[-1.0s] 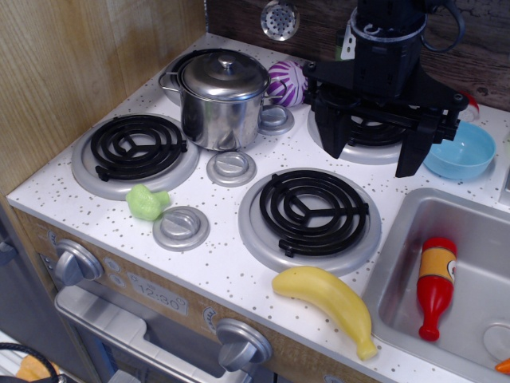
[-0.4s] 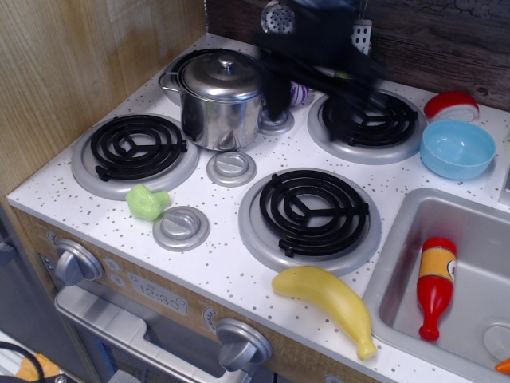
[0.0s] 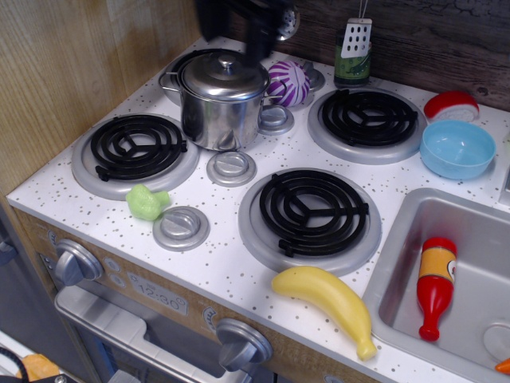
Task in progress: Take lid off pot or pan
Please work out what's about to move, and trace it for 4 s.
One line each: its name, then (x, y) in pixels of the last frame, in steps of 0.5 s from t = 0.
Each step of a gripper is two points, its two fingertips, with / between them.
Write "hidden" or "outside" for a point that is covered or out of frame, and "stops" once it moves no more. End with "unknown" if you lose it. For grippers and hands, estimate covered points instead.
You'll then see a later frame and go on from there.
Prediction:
silver pot lid: (225, 75) (225, 75) (225, 75) (223, 75) (222, 75) (235, 78) (290, 118) (313, 169) (313, 210)
black robot gripper: (210, 40)/(252, 65) (196, 32)/(230, 56) (205, 45)/(237, 69) (216, 57)/(232, 68) (219, 60)/(228, 66) (232, 62)/(243, 68) (284, 99)/(304, 105) (304, 155)/(326, 159) (292, 184)/(331, 188)

